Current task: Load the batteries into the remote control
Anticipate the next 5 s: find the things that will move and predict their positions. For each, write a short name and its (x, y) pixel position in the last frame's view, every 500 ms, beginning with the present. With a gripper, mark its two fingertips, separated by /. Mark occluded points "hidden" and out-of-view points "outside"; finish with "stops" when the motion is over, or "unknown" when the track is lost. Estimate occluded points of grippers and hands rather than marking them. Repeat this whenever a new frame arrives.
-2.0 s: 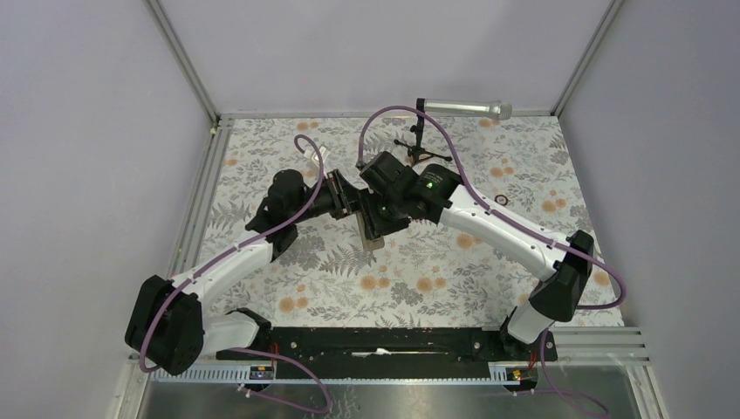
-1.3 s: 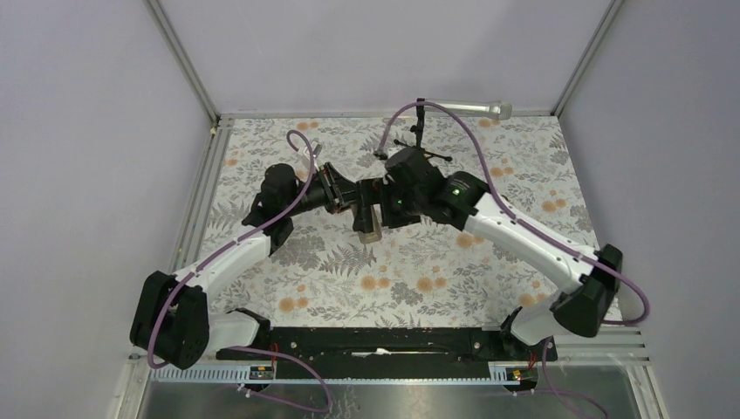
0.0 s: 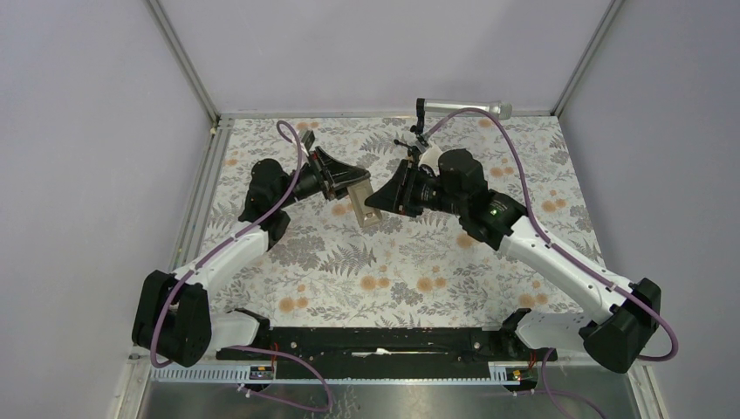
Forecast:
white remote control: (362, 199) (360, 197) (360, 196) (360, 194) (360, 191) stops
robot's left gripper: (370, 176)/(370, 172) (367, 175)/(366, 170) (366, 174)/(366, 169) (367, 172)/(366, 167) (365, 169)/(364, 164) (361, 164)/(360, 158) (358, 161)/(357, 156) (359, 163)/(359, 159) (360, 166)/(359, 162) (361, 165)/(360, 162) (362, 159)/(361, 157)
robot's right gripper: (366, 201)/(374, 203) (363, 200)/(371, 202) (361, 198)/(372, 199) (362, 198)/(376, 203) (359, 196)/(364, 199) (357, 189)/(362, 192) (355, 184)/(360, 189) (348, 184)/(354, 189) (349, 188)/(353, 194) (349, 187)/(360, 200) (364, 192)/(373, 201)

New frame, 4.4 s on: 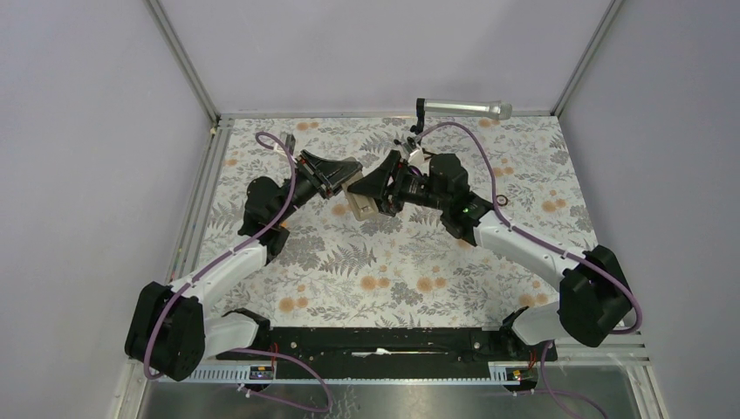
white remote control: (358, 191) (359, 187) (358, 183) (356, 182) (355, 183) (352, 183) (350, 184) stops
robot's left gripper: (361, 165)/(360, 162) (362, 160)/(361, 157) (361, 158)/(360, 155) (356, 157)/(356, 153) (354, 160)/(355, 156) (352, 160)/(352, 156) (351, 159)/(351, 155) (354, 162)/(354, 158) (353, 162)/(353, 159) (347, 157)/(348, 154) (348, 156)/(349, 153)
robot's right gripper: (349, 188)/(359, 200) (364, 192)/(372, 202) (362, 194)/(370, 201) (364, 185)/(377, 197) (354, 181)/(366, 191) (354, 181)/(359, 186) (349, 179)/(357, 190) (347, 185)/(351, 192) (349, 185)/(360, 200) (369, 185)/(374, 194) (361, 186)/(365, 195)

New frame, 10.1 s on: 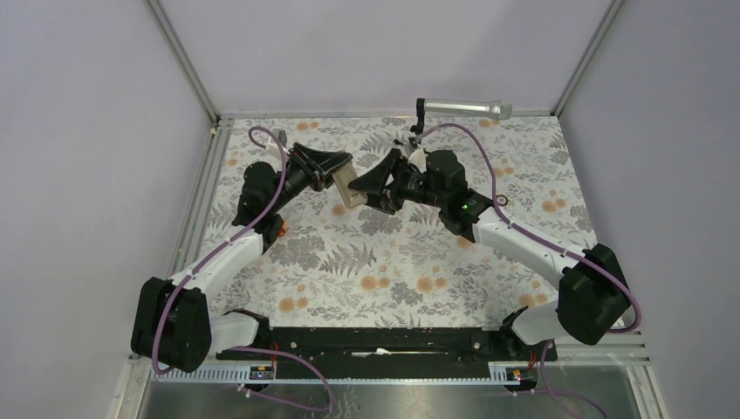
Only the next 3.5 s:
white remote control: (347, 182) (350, 187) (362, 198) (405, 226) (434, 231) (430, 221) stops
robot's left gripper: (350, 158)/(350, 154) (364, 168)/(364, 165) (353, 175)/(361, 163) (306, 190)/(329, 177) (292, 202)/(319, 193) (287, 201)/(317, 194) (244, 179)/(282, 174) (203, 173)/(248, 167)
robot's right gripper: (349, 184)/(358, 198) (352, 194)/(356, 197) (359, 200)/(362, 202) (402, 236)/(408, 237) (436, 232)/(443, 231) (410, 228)/(439, 224) (503, 169)/(544, 182) (613, 170)/(657, 200)

